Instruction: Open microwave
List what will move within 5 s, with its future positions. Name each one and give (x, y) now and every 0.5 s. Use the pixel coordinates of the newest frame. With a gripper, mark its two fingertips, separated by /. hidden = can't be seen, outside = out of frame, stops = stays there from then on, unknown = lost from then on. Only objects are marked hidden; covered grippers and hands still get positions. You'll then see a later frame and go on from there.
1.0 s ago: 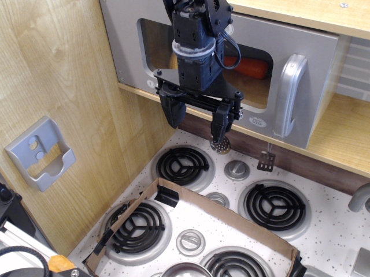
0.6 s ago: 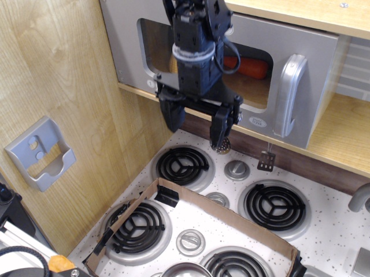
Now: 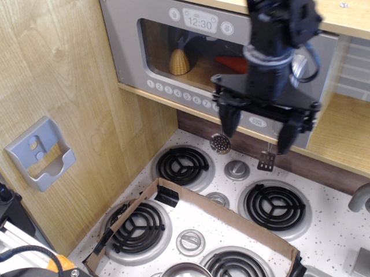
grey microwave door: (215, 65) (215, 65) (215, 65) (215, 65) (213, 68) (209, 76) (208, 78) (209, 77) (209, 77) (206, 80) (200, 86)
black two-finger gripper: (229, 137)/(282, 154) (275, 123)/(333, 141) (264, 103)/(318, 119) (257, 98)/(300, 111) (259, 115)/(288, 122) (238, 137)/(276, 146) (250, 169)/(304, 181) (295, 166)/(338, 182) (357, 139)/(369, 157) (328, 138)/(347, 156) (272, 138)/(309, 157)

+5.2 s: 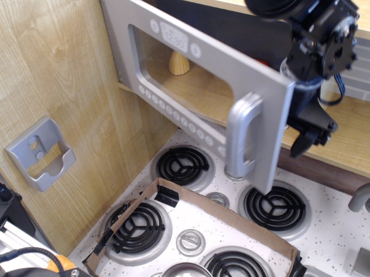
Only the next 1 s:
grey microwave door: (198, 89) (159, 116) (111, 132)
black two-finger gripper: (250, 138)/(294, 157) (196, 170)/(244, 190) (140, 194)/(188, 217)

